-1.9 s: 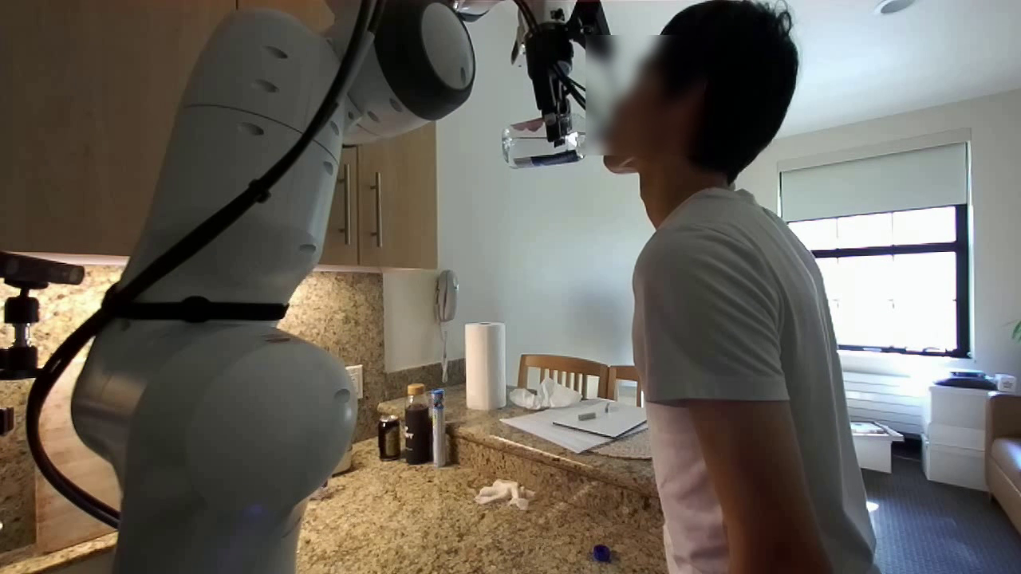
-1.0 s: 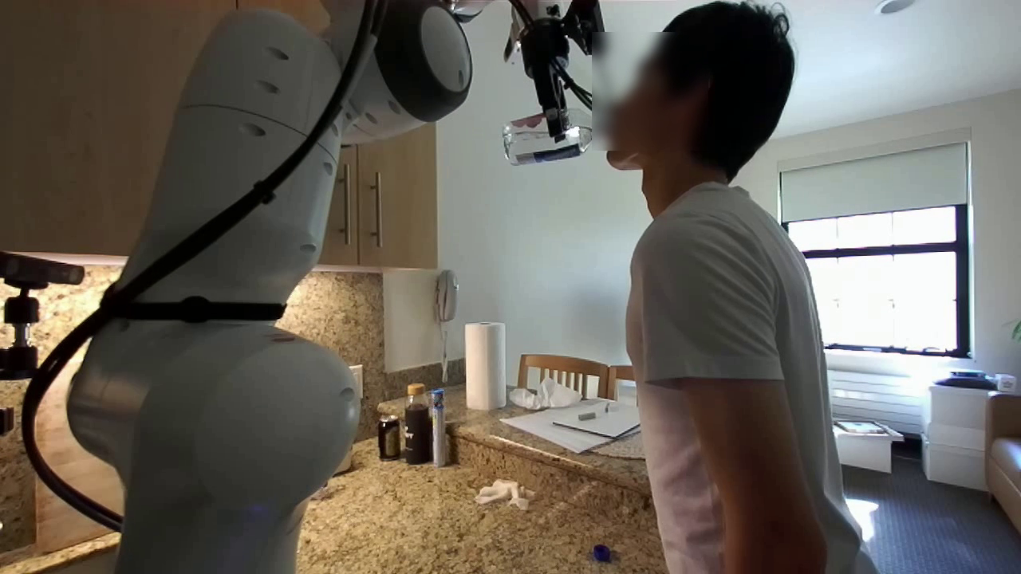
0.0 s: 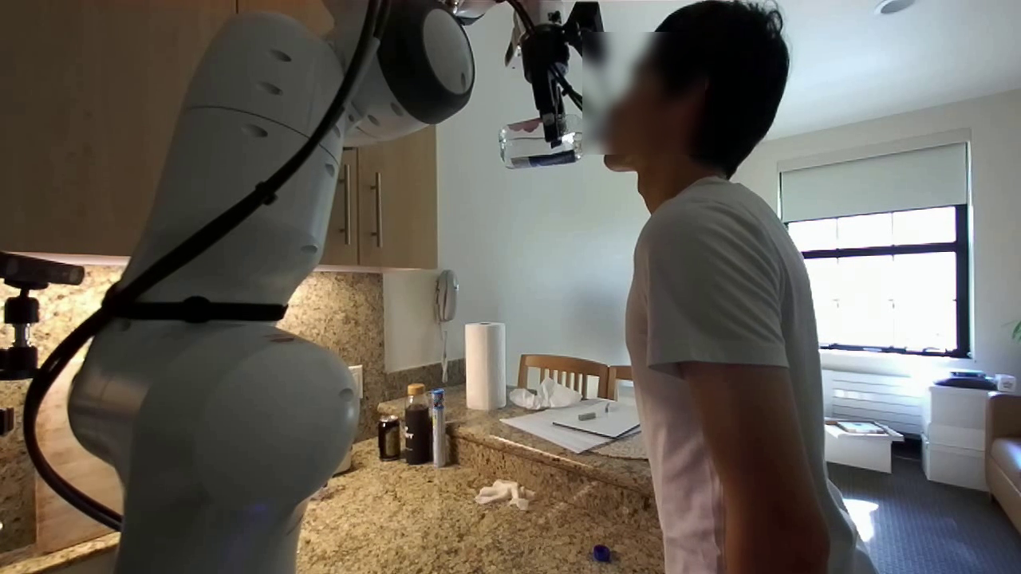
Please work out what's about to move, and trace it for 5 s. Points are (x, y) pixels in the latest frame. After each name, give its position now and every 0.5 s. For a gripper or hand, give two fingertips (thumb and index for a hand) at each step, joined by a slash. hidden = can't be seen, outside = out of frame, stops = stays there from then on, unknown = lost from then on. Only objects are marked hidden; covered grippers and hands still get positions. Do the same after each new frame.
clear plastic water bottle: (552, 140) (546, 142) (573, 135) (603, 128) (665, 107) (770, 102) (916, 140) (982, 165) (944, 181) (897, 200) (867, 230)
white VR controller: hidden hidden hidden (712, 201) (750, 242) (863, 348) (968, 426) hidden hidden (967, 376) (948, 387)
human hand: outside outside outside outside (774, 252)/(763, 281) (869, 334)/(858, 363) outside outside outside (967, 381)/(948, 400) (949, 397)/(922, 413)
gripper: (559, 150)/(553, 141) (554, 153)/(548, 142) (562, 152)/(555, 142) (603, 134)/(601, 129) (669, 105)/(671, 103) (769, 93)/(779, 91) (897, 132)/(921, 131) (986, 167)/(1017, 167) (973, 165)/(1003, 165) (888, 196)/(914, 194) (858, 221)/(883, 224)

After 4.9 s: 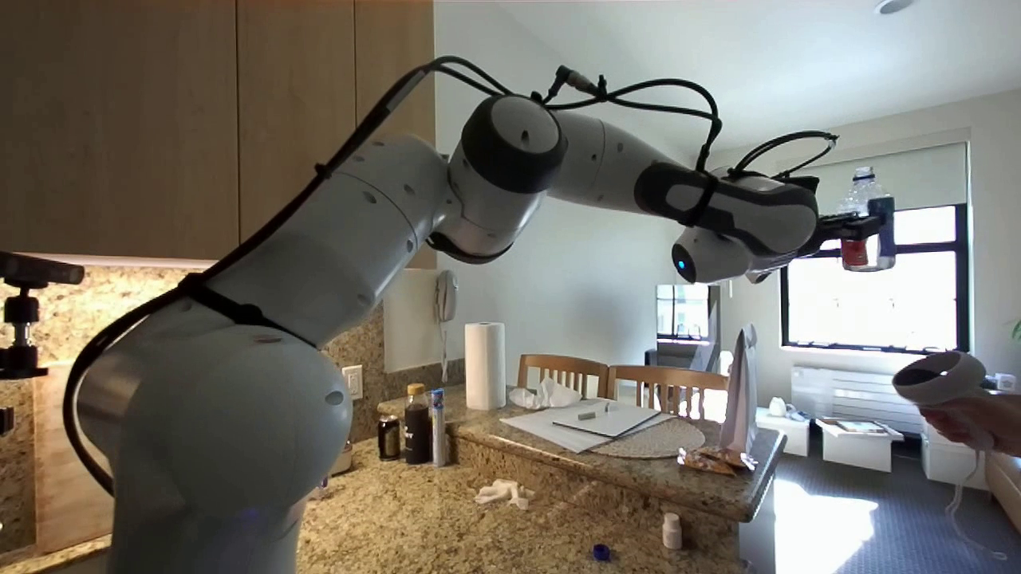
clear plastic water bottle: (866, 223) (870, 269) (857, 290) (786, 332) (685, 363) (590, 379) (559, 403) (528, 427) (515, 452) (529, 478) (529, 501)
white VR controller: (948, 387) hidden (1016, 370) (941, 359) (851, 369) (779, 394) (814, 418) (849, 443) (877, 464) (896, 479) (901, 503)
human hand: (949, 397)/(922, 413) outside outside (922, 359)/(914, 381) (837, 367)/(829, 387) (770, 393)/(762, 412) (807, 421)/(795, 439) (844, 449)/(829, 467) (871, 468)/(855, 487) (884, 473)/(870, 495) (884, 496)/(872, 515)
gripper: (855, 216)/(880, 217) (861, 258)/(885, 266) (850, 275)/(872, 286) (787, 321)/(800, 329) (683, 350)/(689, 359) (594, 366)/(594, 376) (555, 391)/(553, 405) (552, 399)/(548, 414) (508, 437)/(499, 455) (539, 467)/(527, 486) (542, 481)/(525, 494)

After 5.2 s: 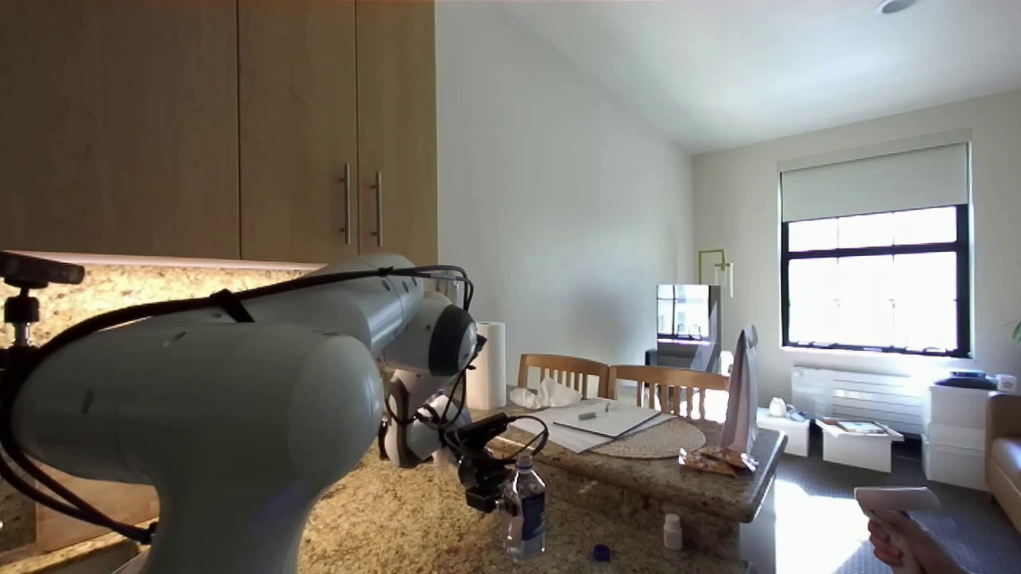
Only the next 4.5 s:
clear plastic water bottle: (523, 510) (501, 534) (492, 536) (484, 536) stops
white VR controller: (898, 515) (885, 500) (882, 475) (880, 449) (873, 400) (868, 255) (921, 155) (999, 128) hidden hidden
human hand: (879, 512)/(868, 528) (869, 494)/(857, 510) (867, 468)/(856, 485) (866, 442)/(854, 460) (859, 393)/(847, 411) (852, 249)/(836, 263) (904, 147)/(881, 162) (988, 120)/(959, 132) outside outside
gripper: (537, 498)/(518, 509) (516, 528)/(493, 536) (498, 527)/(472, 535) (500, 521)/(453, 531) (500, 490)/(453, 498) (493, 428)/(450, 434) (473, 345)/(433, 351) (471, 295)/(431, 299) (500, 279)/(463, 280) (543, 295)/(508, 297)

